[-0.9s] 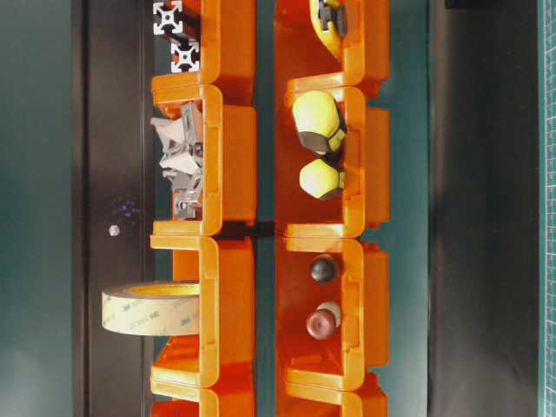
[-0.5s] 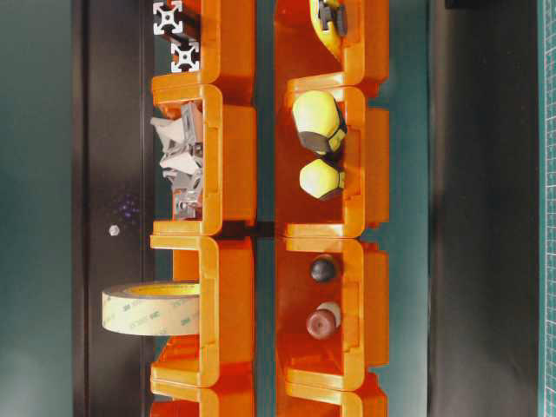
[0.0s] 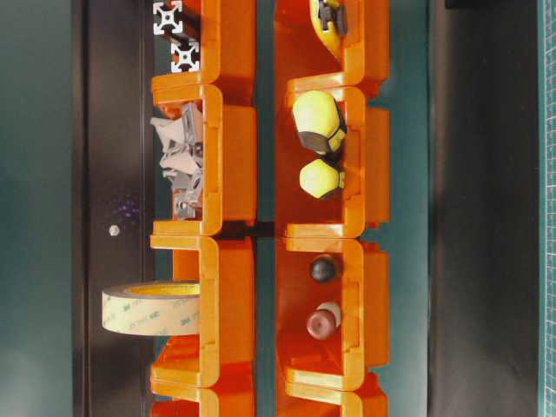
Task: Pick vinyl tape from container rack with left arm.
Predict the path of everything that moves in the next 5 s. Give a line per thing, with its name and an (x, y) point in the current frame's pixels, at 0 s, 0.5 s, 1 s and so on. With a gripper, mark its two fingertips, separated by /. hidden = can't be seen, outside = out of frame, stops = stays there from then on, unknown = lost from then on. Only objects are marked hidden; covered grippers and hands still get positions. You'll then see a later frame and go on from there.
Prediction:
red vinyl tape roll: (169, 415) (169, 415) (169, 415) (169, 415) (155, 407) (119, 387) (84, 367) (186, 336) (492, 292) hidden hidden
black robot gripper: outside outside outside outside outside outside outside (168, 357)/(175, 391) (490, 317)/(491, 351) (547, 286)/(554, 328) (536, 258)/(554, 310)

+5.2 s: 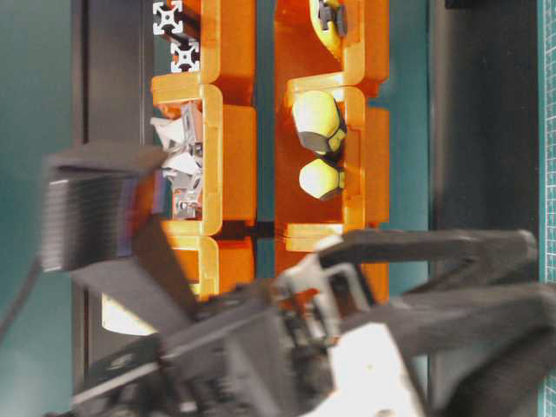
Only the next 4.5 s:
black robot gripper: (532, 246)/(553, 302) (127, 346)/(135, 360) outside outside outside outside outside outside outside outside

